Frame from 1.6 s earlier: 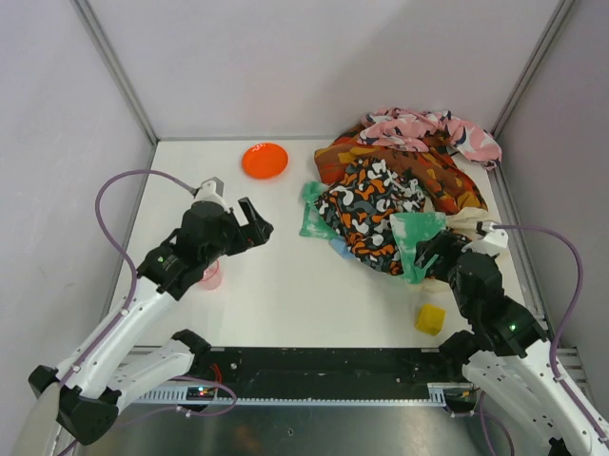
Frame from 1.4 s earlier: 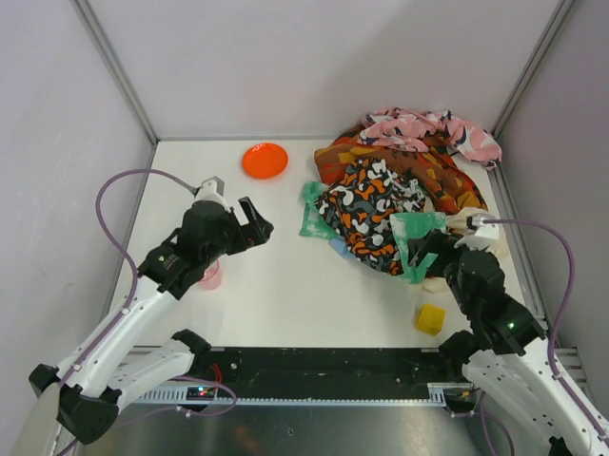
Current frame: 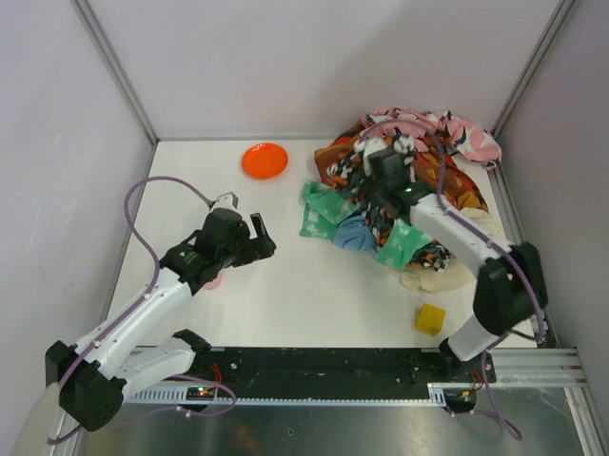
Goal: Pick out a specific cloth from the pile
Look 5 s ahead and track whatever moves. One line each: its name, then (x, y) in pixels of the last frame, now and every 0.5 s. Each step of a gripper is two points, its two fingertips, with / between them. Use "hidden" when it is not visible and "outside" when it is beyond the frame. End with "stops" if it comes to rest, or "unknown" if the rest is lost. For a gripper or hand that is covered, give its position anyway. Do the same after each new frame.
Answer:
light blue cloth: (362, 226) (367, 222) (367, 222) (367, 222) (357, 213) (345, 203) (333, 192) (291, 160) (265, 155) (282, 182) (274, 204)
black, orange and white patterned cloth: (383, 195) (429, 177) (441, 190) (444, 192) (448, 190) (450, 188) stops
green and white cloth: (364, 223) (379, 222) (390, 226) (396, 228) (392, 227) (389, 227) (385, 226) (372, 225) (364, 219) stops
left gripper: (255, 215)/(274, 247) (264, 203)/(281, 238) (318, 187)/(326, 224) (375, 194)/(379, 230) (359, 181)/(363, 210) (336, 165)/(340, 184) (314, 149)/(317, 159) (266, 106)/(264, 116) (239, 101)/(237, 110) (254, 119)/(253, 126) (255, 130)/(255, 137)
right gripper: (359, 182)/(364, 190) (450, 172)/(454, 181) (455, 186)/(460, 196) (463, 173)/(467, 185) (447, 180)/(450, 198) (426, 196)/(427, 219) (405, 212)/(403, 241) (412, 209)/(408, 237) (407, 206)/(403, 235) stops

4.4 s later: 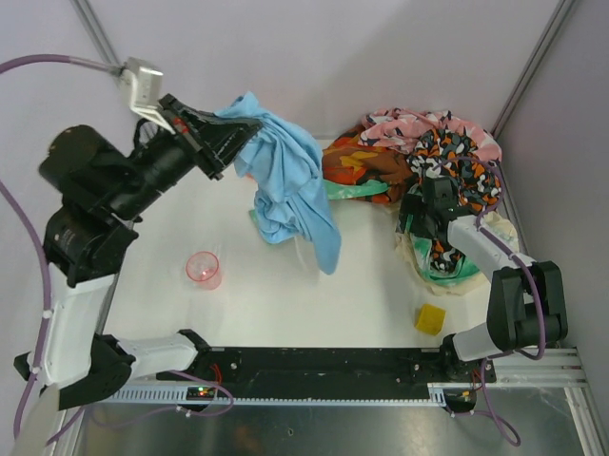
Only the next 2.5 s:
light blue cloth: (287, 179) (262, 195) (322, 239) (338, 258) (335, 275) (334, 280)
left gripper: (259, 121)/(258, 127) (238, 114)/(237, 121) (320, 191)/(324, 197) (333, 217)/(335, 223) (331, 255)/(330, 264) (296, 223)/(312, 244)
right gripper: (404, 203)/(400, 232) (404, 203)/(400, 232) (407, 200)/(402, 229) (408, 199)/(405, 230) (416, 196)/(411, 226) (427, 205)/(421, 232)

